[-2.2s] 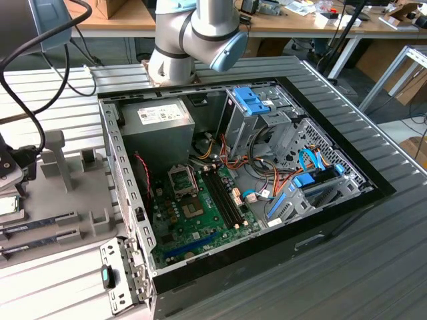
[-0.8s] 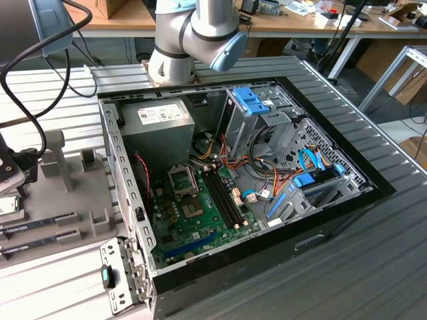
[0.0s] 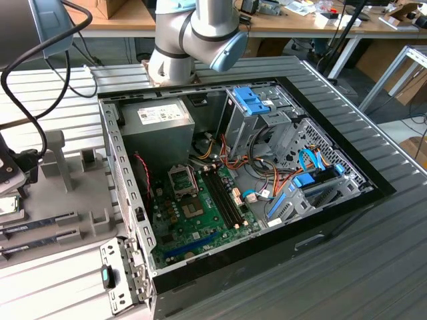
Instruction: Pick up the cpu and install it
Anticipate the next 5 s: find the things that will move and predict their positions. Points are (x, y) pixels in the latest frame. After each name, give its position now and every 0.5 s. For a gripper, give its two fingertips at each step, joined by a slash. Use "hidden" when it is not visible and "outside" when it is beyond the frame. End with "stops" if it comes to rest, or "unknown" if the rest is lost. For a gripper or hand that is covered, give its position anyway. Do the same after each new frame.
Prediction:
gripper: (23, 197)/outside (23, 197)/outside (24, 198)/outside (24, 199)/outside (25, 200)/outside (24, 201)/outside (23, 202)/outside (24, 203)/outside stops

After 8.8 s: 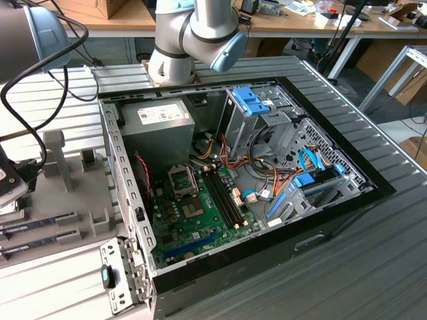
silver CPU chip: (7, 205) (7, 205) (7, 205) (7, 205) (7, 205) (6, 205) (5, 203) (4, 201) (3, 199) stops
gripper: (23, 205)/outside (19, 206)/outside (19, 206)/outside (19, 206)/outside (19, 206)/outside (18, 205)/outside (17, 203)/outside (16, 202)/outside (15, 200)/outside stops

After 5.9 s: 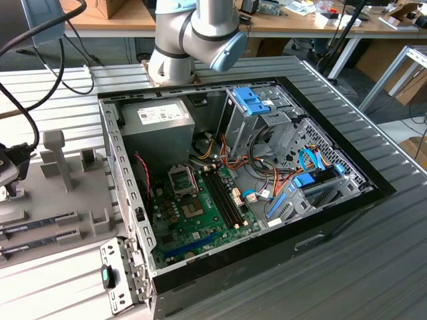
gripper: (11, 195)/outside (10, 192)/outside (9, 191)/outside (8, 189)/outside (6, 187)/outside (5, 184)/outside (3, 183)/outside (2, 181)/outside (1, 179)/outside outside outside

